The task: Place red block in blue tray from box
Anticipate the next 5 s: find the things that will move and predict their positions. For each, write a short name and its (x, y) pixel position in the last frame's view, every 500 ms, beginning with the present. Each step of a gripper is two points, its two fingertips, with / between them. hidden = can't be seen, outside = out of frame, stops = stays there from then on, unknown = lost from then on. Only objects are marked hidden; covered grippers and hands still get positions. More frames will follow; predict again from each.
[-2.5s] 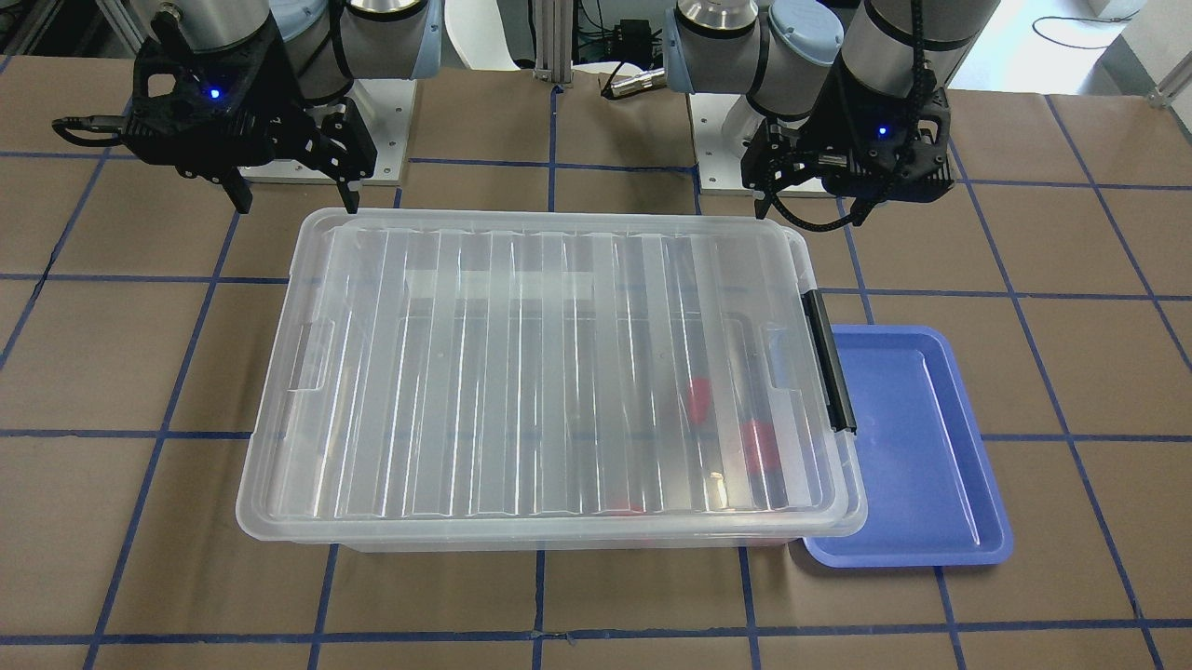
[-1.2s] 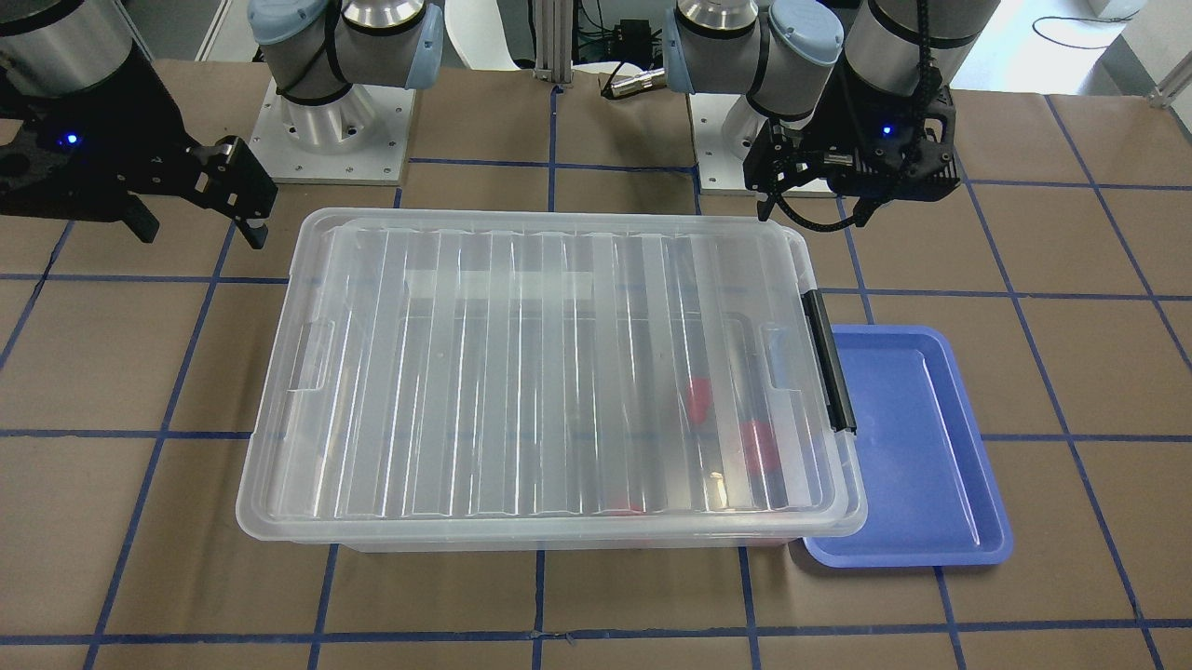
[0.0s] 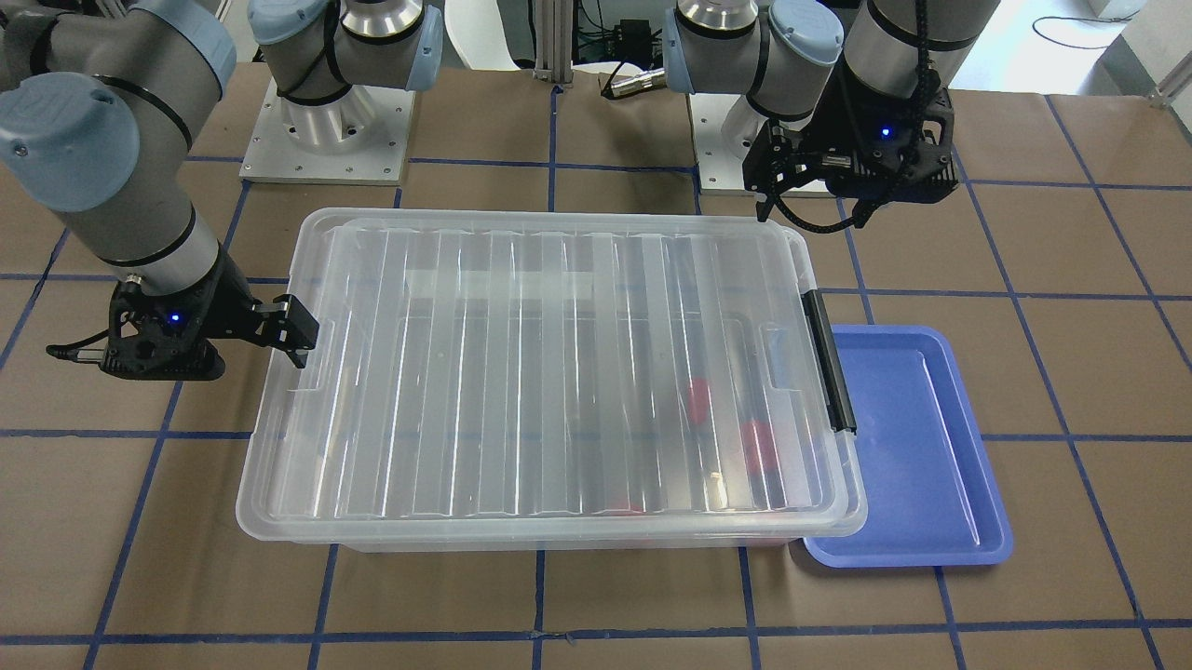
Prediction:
clear plastic box lid: (553, 370) (553, 370) (528, 369) (488, 368) (448, 367) (414, 366) (381, 365) (358, 365) stops
robot's left gripper: (850, 222)/(763, 216) (850, 221)/(763, 215) (851, 221)/(764, 215) (850, 220)/(763, 214) (851, 223)/(763, 218) (855, 234)/(768, 229) (847, 257)/(762, 252) (818, 303)/(743, 301) (779, 328)/(727, 326) (757, 353)/(708, 351) (744, 371)/(697, 368)
robot's right gripper: (300, 359)/(217, 358) (295, 365)/(211, 367) (264, 373)/(179, 375) (228, 375)/(143, 377) (179, 374)/(94, 374) (142, 372)/(57, 369) (107, 367)/(23, 362) (86, 364)/(3, 358) (84, 363)/(0, 357) (64, 361)/outside (51, 268)/outside

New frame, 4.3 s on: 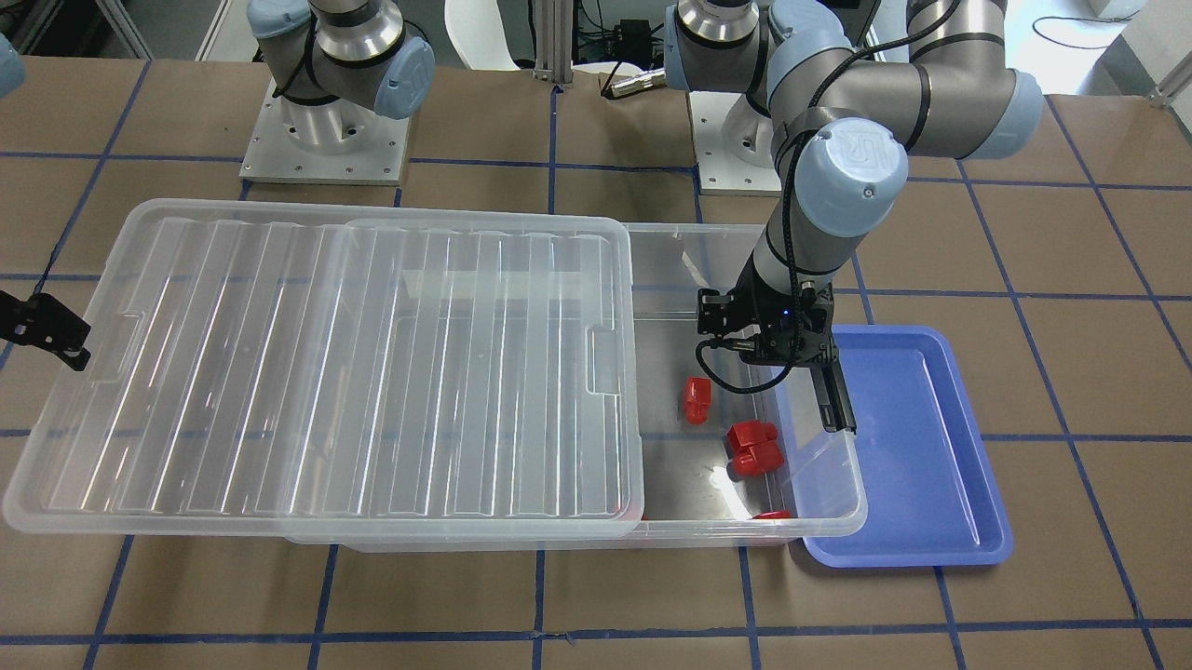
red block: (697, 398) (697, 398) (697, 398) (697, 398) (697, 400) (699, 402) (711, 398) (727, 390) (780, 343) (836, 364) (892, 386)
robot's left gripper: (764, 343)/(714, 341) (750, 362)/(703, 359) (737, 381)/(691, 378) (730, 392)/(685, 389) (725, 399)/(680, 396) (719, 401)/(681, 398) (714, 404)/(690, 403) (734, 388)/(707, 387) (791, 336)/(761, 336) (926, 333)/(897, 334) (955, 367)/(927, 366)
robot's right gripper: (79, 363)/outside (48, 325)/outside (65, 210)/outside (142, 202)/(42, 194) (268, 206)/(173, 194) (305, 216)/(209, 207) (308, 219)/(212, 210) (300, 234)/(202, 225) stops

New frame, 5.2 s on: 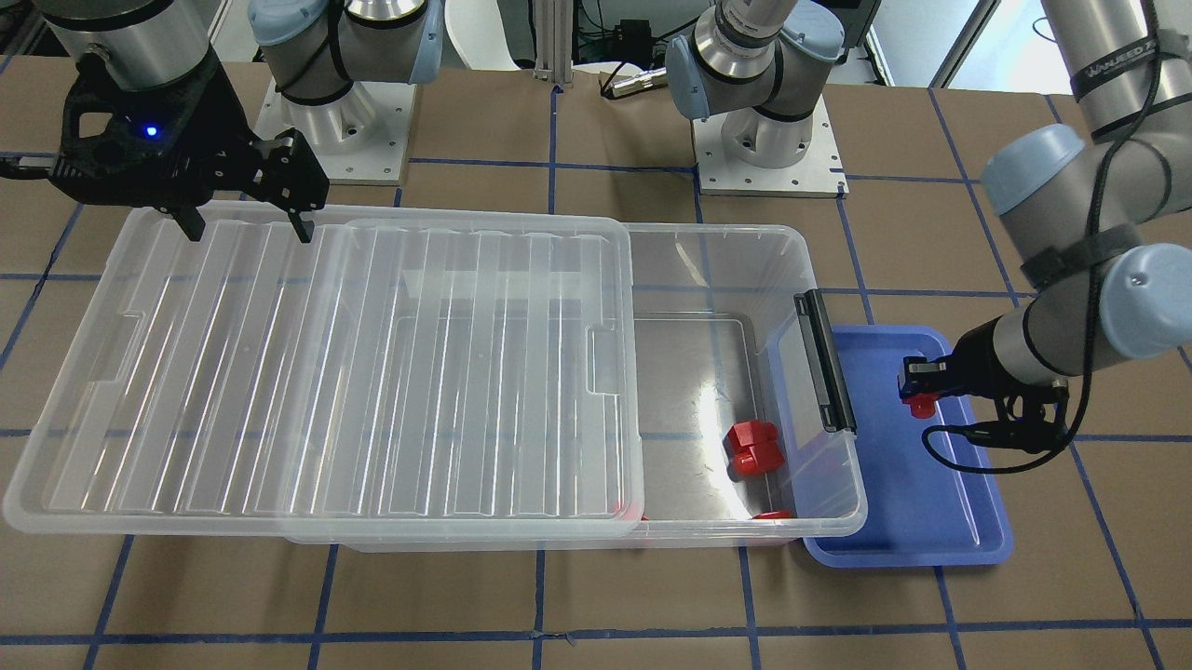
clear plastic box lid: (354, 365) (354, 365) (354, 365) (354, 365) (354, 365) (378, 365) (420, 366) (461, 366) (502, 368) (541, 370) (557, 370)
red block: (920, 396) (906, 409) (892, 422) (881, 432) stops
robot's left gripper: (930, 390)/(904, 388) (897, 409)/(873, 408) (891, 419)/(868, 417) (890, 430)/(867, 428) (910, 431)/(858, 426) (948, 416)/(881, 410) (989, 358)/(912, 350) (972, 263)/(886, 255) (895, 230)/(807, 224) (864, 226)/(777, 220) (840, 216)/(754, 213)
robot's right gripper: (303, 236)/(203, 234) (209, 242)/(105, 238) (56, 252)/outside (29, 311)/outside (60, 323)/outside (87, 325)/(7, 322) (125, 334)/(47, 329) (178, 345)/(101, 336) (239, 359)/(160, 349) (267, 358)/(187, 351) (267, 360)/(184, 355)

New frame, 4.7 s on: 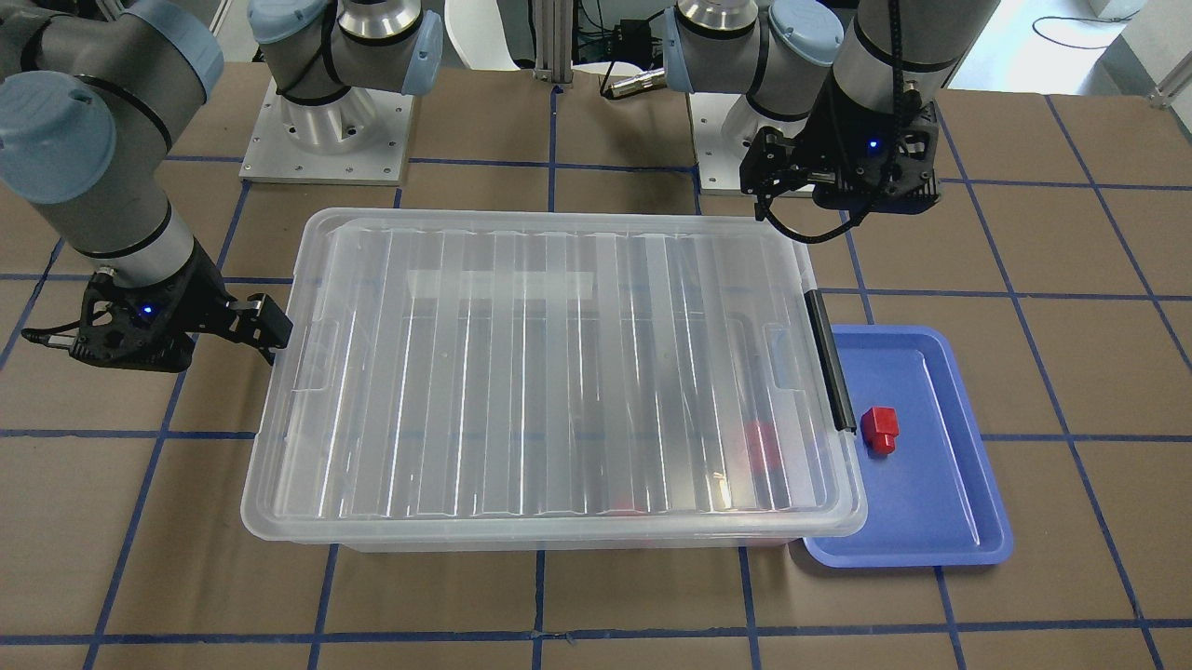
robot's right gripper: (273, 357)/(193, 352) (250, 360)/(164, 354) (222, 248)/(125, 240) (255, 193)/(159, 185) (343, 188)/(248, 185) (350, 197)/(255, 196) (352, 211)/(257, 210) stops

